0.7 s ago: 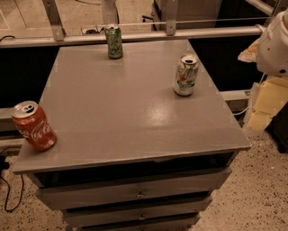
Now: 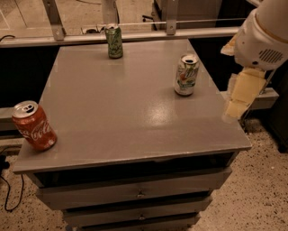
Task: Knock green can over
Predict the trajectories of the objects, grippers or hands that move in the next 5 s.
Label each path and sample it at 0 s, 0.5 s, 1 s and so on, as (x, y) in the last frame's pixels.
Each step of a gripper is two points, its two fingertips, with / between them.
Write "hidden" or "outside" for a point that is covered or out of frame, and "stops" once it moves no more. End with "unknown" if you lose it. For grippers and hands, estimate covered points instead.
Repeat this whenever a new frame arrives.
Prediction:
robot gripper: (229, 120)/(231, 79) (196, 99)/(200, 65) (168, 78)/(173, 51) (162, 77)/(168, 50) (147, 72)/(152, 47) (126, 65)/(132, 43) (110, 57)/(118, 38) (100, 51)/(108, 34) (93, 48)/(102, 32) (97, 45)/(103, 34) (102, 42)/(105, 34)

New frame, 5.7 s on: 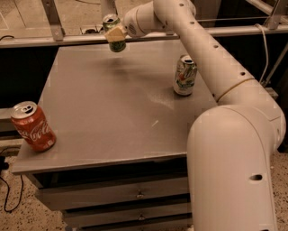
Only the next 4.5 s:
green soda can: (114, 33) (113, 41) (112, 48) (115, 63) (119, 70) (118, 71) (111, 78) (102, 88) (98, 88) (98, 91)
robot gripper: (105, 38)/(108, 29) (105, 46)/(108, 36) (105, 54)/(108, 43) (111, 69)/(113, 57) (117, 78)/(118, 65) (117, 80)/(118, 67) (119, 83)/(119, 65) (123, 87)/(121, 62) (126, 88)/(124, 60) (143, 77)/(140, 51)

